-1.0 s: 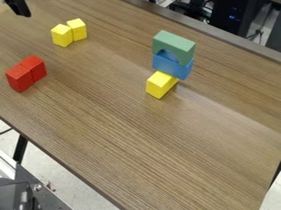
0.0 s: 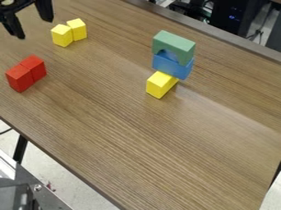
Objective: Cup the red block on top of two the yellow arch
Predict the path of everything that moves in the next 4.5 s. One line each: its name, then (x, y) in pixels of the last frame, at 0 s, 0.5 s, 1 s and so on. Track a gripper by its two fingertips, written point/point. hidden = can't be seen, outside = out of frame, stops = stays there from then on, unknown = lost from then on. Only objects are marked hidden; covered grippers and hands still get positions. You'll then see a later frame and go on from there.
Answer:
red cube: (19, 78) (19, 78) (19, 78) (19, 78) (19, 78) (19, 78) (21, 75) (26, 69) (35, 64) (50, 58)
red cube: (33, 68) (33, 68) (33, 68) (33, 68) (33, 68) (33, 68) (35, 66) (39, 61) (48, 56) (63, 50)
black robot gripper: (22, 39)/(50, 21) (21, 50)/(48, 32) (20, 61)/(47, 43) (18, 67)/(45, 49) (15, 71)/(42, 52) (12, 75)/(39, 56) (12, 75)/(38, 56) (17, 71)/(42, 53) (28, 66)/(50, 49) (44, 61)/(65, 43)

